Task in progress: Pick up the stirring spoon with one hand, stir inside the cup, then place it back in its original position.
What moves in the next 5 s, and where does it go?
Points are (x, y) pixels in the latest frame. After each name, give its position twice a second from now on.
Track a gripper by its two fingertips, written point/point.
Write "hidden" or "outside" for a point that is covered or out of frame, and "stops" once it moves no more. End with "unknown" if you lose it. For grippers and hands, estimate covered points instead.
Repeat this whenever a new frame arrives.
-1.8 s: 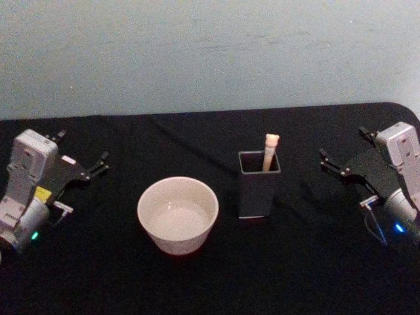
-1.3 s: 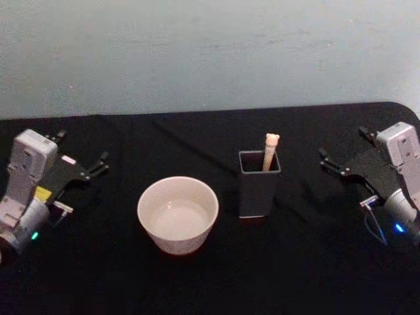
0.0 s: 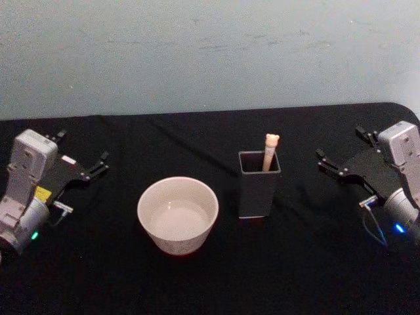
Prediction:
metal spoon with beige bear handle: (266, 171) (266, 171) (266, 171) (266, 171) (266, 171) (265, 171) (264, 171) (264, 170) (264, 167) (270, 138) (254, 122)
robot's right gripper: (321, 152)/(359, 131) (305, 151)/(338, 129) (278, 159)/(303, 133) (260, 156)/(281, 130) (251, 156)/(270, 130) (251, 155)/(270, 130) (255, 149)/(265, 135) (259, 145)/(264, 140) (261, 136)/(266, 130) (272, 103)/(278, 97) (263, 79)/(270, 73)

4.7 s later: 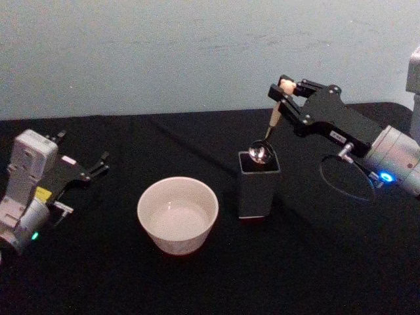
metal spoon with beige bear handle: (272, 125) (242, 120) (200, 157) (180, 177) (178, 187) (188, 184) (188, 204) (183, 193) (187, 185) (193, 195) (182, 199)
robot's right gripper: (275, 88)/(282, 82) (245, 83)/(252, 76) (197, 124)/(203, 116) (175, 148)/(181, 141) (171, 160)/(177, 152) (181, 157)/(187, 149) (182, 177)/(187, 169) (165, 172)/(170, 164) (179, 157)/(185, 149) (190, 165)/(196, 157) (170, 182)/(175, 173)

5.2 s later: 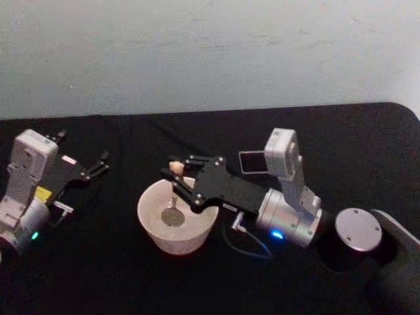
metal spoon with beige bear handle: (175, 196) (186, 180) (196, 184) (178, 209) (183, 196) (187, 184) (184, 189) (176, 205) (176, 204) (182, 192) (186, 181)
robot's right gripper: (166, 171)/(172, 162) (178, 154)/(184, 146) (189, 157)/(194, 149) (169, 184)/(174, 175) (162, 162)/(168, 154) (177, 152)/(182, 145) (187, 163)/(192, 155) (173, 186)/(178, 177) (157, 177)/(162, 168) (173, 163)/(178, 154) (175, 160)/(180, 151)

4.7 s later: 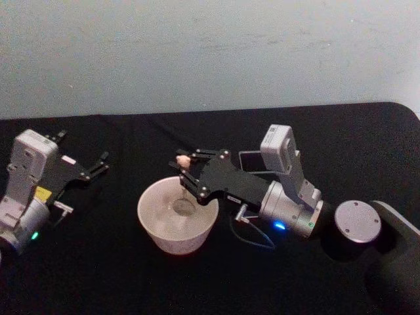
metal spoon with beige bear handle: (184, 188) (187, 176) (203, 144) (225, 144) (246, 144) (262, 147) (260, 164) (259, 172) (260, 175) (264, 173) (266, 171)
robot's right gripper: (174, 164)/(179, 155) (178, 152)/(184, 144) (201, 117)/(207, 108) (243, 95)/(251, 86) (267, 103)/(274, 94) (257, 126)/(264, 117) (255, 143)/(261, 136) (257, 149)/(264, 142) (255, 149)/(264, 141) (247, 155)/(270, 133) (245, 153)/(276, 125)

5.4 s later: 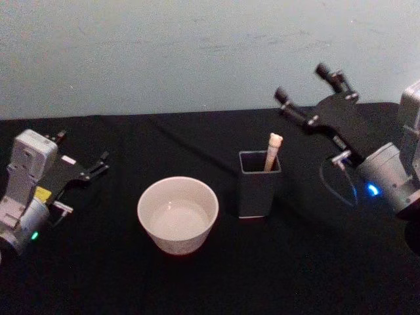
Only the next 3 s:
robot's right gripper: (279, 93)/(319, 70) (297, 138)/(335, 123) (292, 152)/(329, 136) stops

